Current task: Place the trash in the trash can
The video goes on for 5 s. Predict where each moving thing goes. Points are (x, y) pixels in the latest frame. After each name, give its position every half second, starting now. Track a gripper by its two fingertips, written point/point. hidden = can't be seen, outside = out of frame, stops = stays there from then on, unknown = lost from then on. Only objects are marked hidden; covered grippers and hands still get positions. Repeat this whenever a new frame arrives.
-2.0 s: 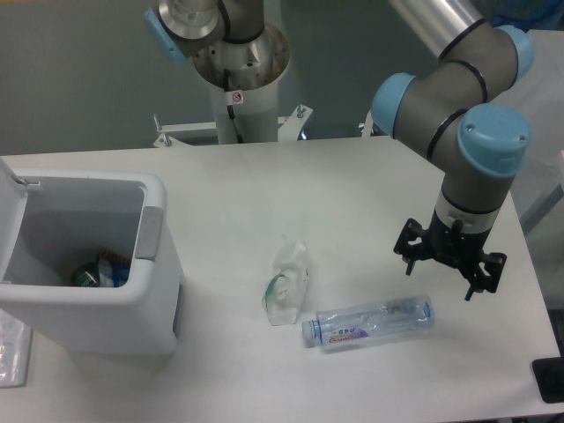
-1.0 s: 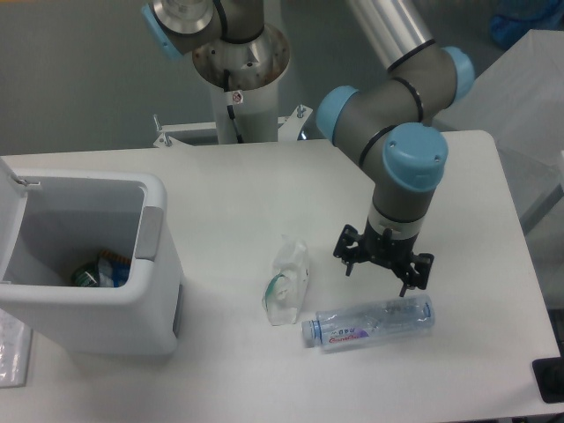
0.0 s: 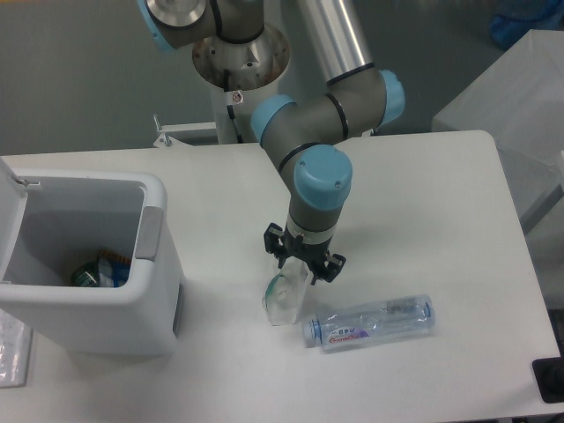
white crumpled plastic wrapper: (286, 284) (276, 289) (275, 293) (282, 315) (266, 330) (171, 312) (91, 280) (71, 260) hidden hidden hidden
gripper: (316, 280)/(281, 263) (295, 274)/(295, 274) (295, 276)/(295, 276) (307, 292)/(307, 292) (304, 309)/(304, 309) (205, 284)/(205, 284) (122, 255)/(122, 255) (99, 226)/(94, 223) (140, 239)/(82, 197) (234, 280)/(171, 245) (329, 318)/(268, 296)

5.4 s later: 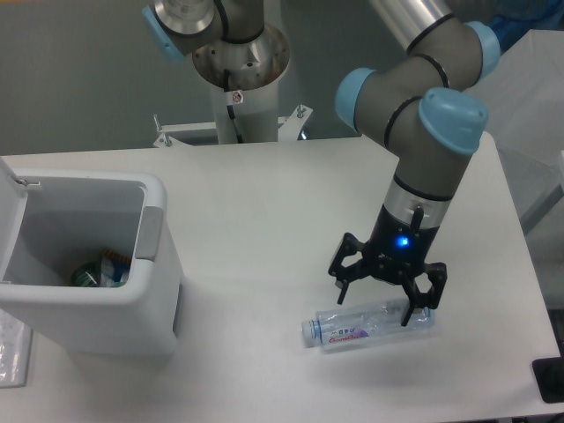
clear plastic water bottle: (370, 323) (370, 323) (370, 323) (370, 323) (370, 323) (370, 323) (371, 321) (376, 317) (381, 312) (374, 321) (352, 348)
gripper: (405, 320)/(346, 301) (386, 332)/(335, 304) (369, 325)/(330, 291) (358, 331)/(324, 295) (347, 341)/(315, 304) (345, 344)/(314, 308) (340, 349)/(314, 317) (337, 347)/(316, 321) (341, 347)/(318, 321) (364, 361)/(331, 339) (359, 385)/(317, 367)

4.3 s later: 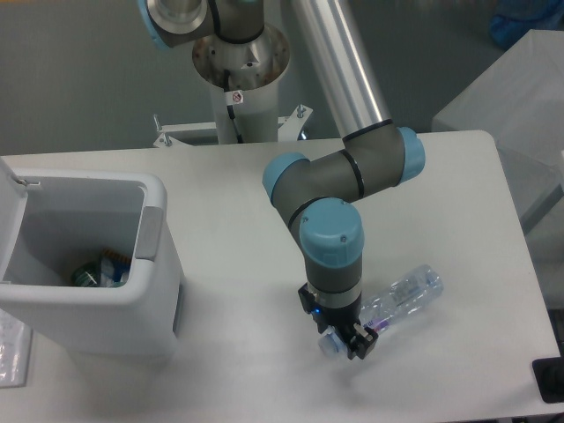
clear plastic water bottle: (384, 309) (362, 336) (340, 363) (320, 363) (303, 342) (286, 322) (229, 254) (150, 201) (88, 190) (68, 192) (77, 225)
gripper: (354, 354)/(327, 330) (366, 374)/(327, 356) (341, 391)/(302, 371) (339, 383)/(309, 369) (333, 369)/(301, 352) (316, 313)/(280, 291) (267, 222)/(229, 194) (173, 158)/(138, 124) (100, 160)/(68, 125) (81, 156)/(51, 122) (78, 207)/(50, 176)

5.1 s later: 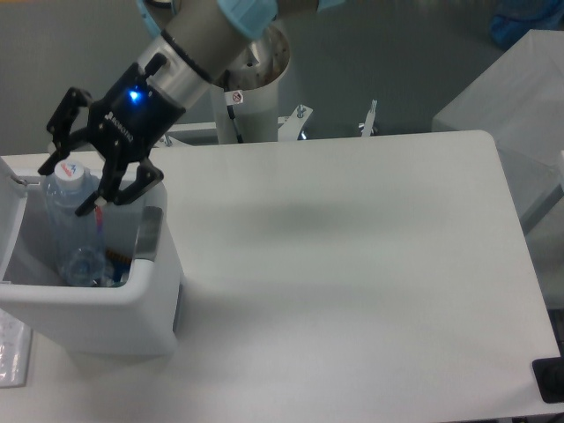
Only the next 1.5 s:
clear plastic water bottle: (78, 229) (100, 239) (122, 248) (124, 249)
gripper: (79, 210)/(51, 180) (89, 231)/(41, 181) (125, 230)/(71, 185) (300, 229)/(245, 208)

